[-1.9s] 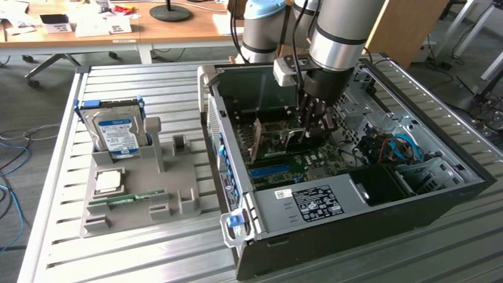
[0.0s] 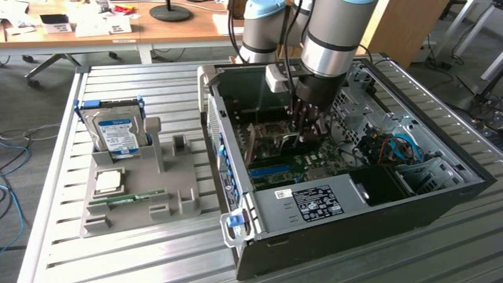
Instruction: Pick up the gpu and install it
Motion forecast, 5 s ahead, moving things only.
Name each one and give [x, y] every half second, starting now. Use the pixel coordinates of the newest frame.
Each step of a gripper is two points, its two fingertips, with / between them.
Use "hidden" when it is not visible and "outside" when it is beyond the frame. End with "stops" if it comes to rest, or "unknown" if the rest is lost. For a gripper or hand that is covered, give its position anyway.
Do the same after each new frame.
gripper: [296, 139]/[299, 146] [295, 141]/[298, 147] [294, 142]/[297, 148] [293, 143]/[296, 149] [291, 144]/[294, 150] [291, 144]/[294, 150] [290, 145]/[293, 152] stops

